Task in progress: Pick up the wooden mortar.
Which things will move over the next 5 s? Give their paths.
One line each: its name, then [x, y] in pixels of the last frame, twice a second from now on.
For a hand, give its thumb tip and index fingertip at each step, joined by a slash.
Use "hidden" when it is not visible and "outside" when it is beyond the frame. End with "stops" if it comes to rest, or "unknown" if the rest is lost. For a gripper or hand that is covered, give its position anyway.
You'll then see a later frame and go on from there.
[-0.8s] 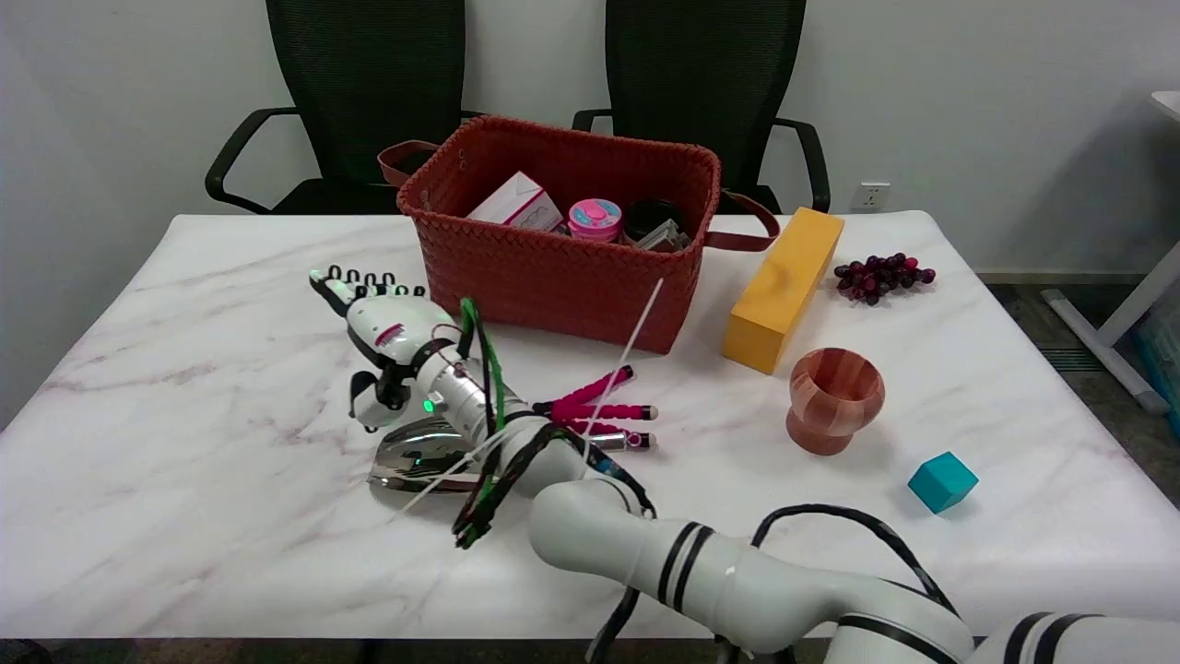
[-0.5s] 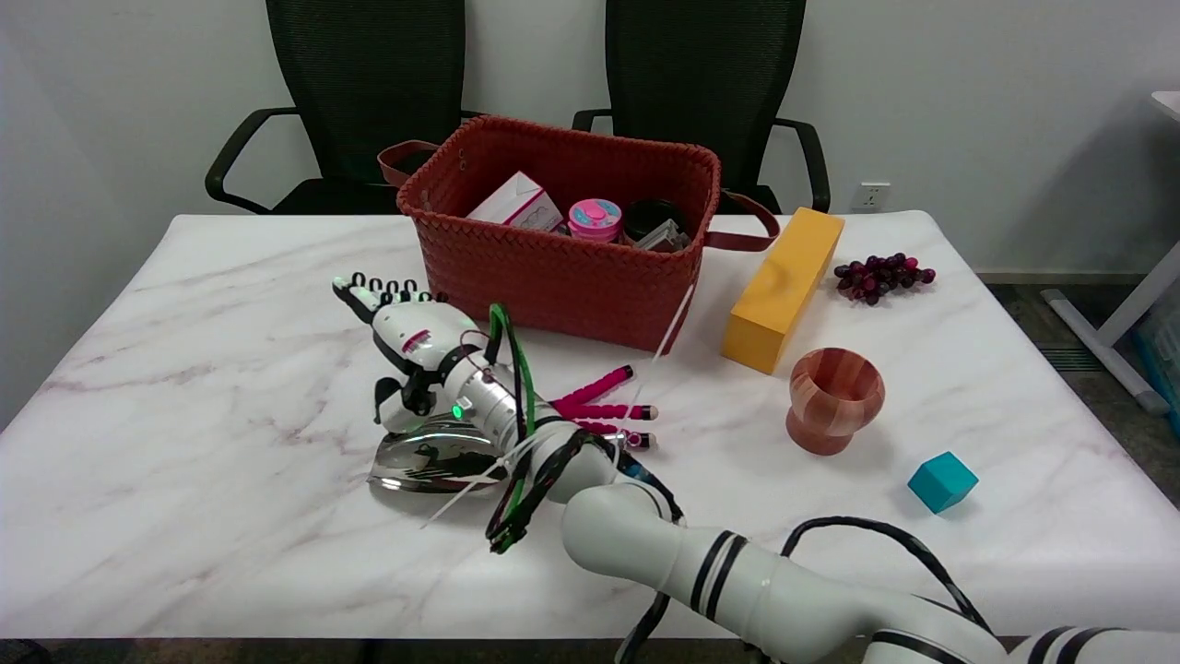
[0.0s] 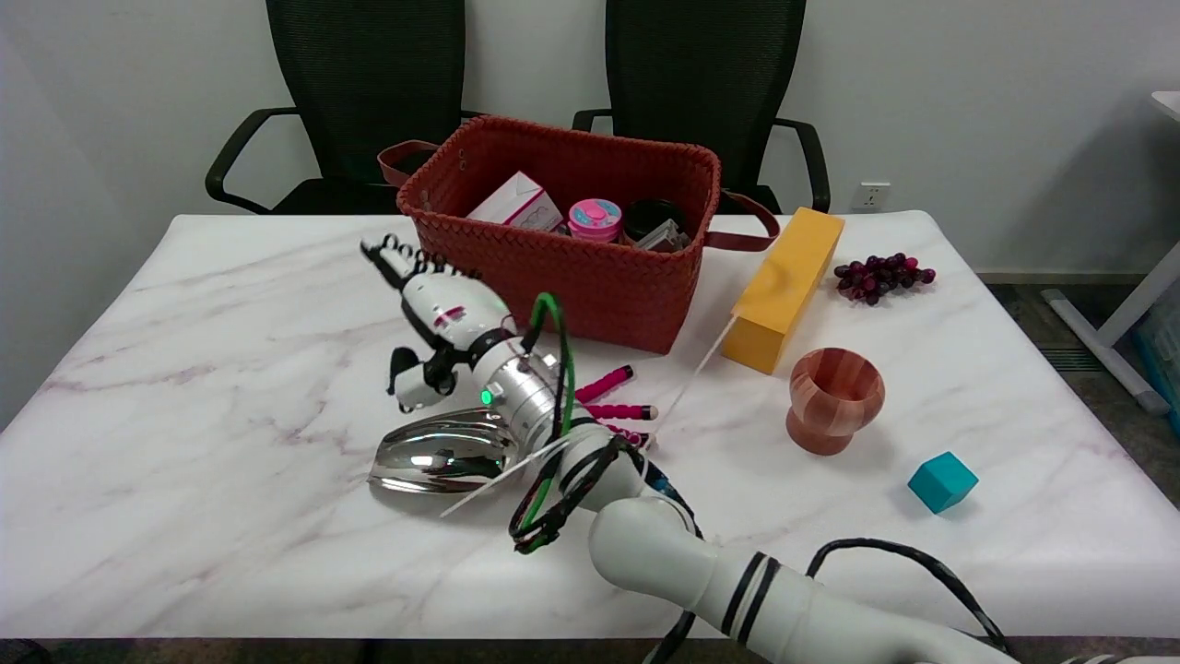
white five-fingered robot hand: [402, 352]/[363, 247] [474, 269]/[485, 175] [583, 262]/[638, 176] [670, 268]/[782, 183] [667, 351]/[869, 225] [703, 395]/[927, 275] [762, 386]/[966, 311] [794, 375]/[976, 328] [789, 375]/[952, 333] [771, 380]/[922, 335] [764, 383]/[906, 339]

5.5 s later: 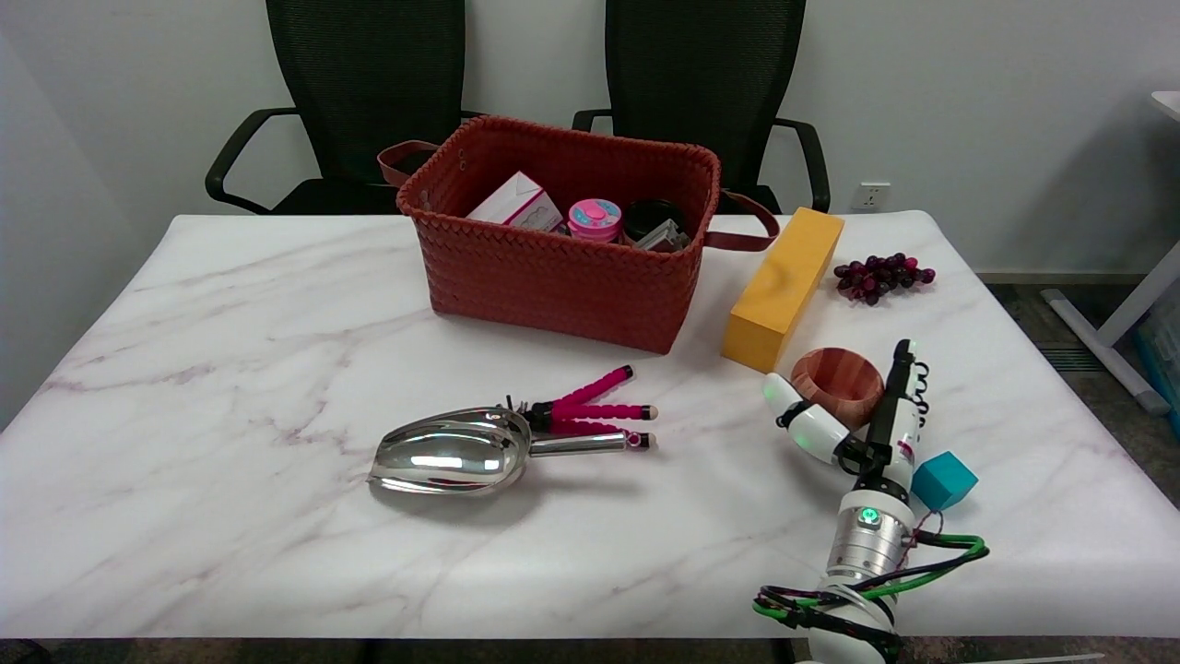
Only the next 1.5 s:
white five-fingered robot hand: [769, 382]/[903, 343] [778, 380]/[905, 346] [774, 381]/[860, 350] [770, 369]/[844, 336]

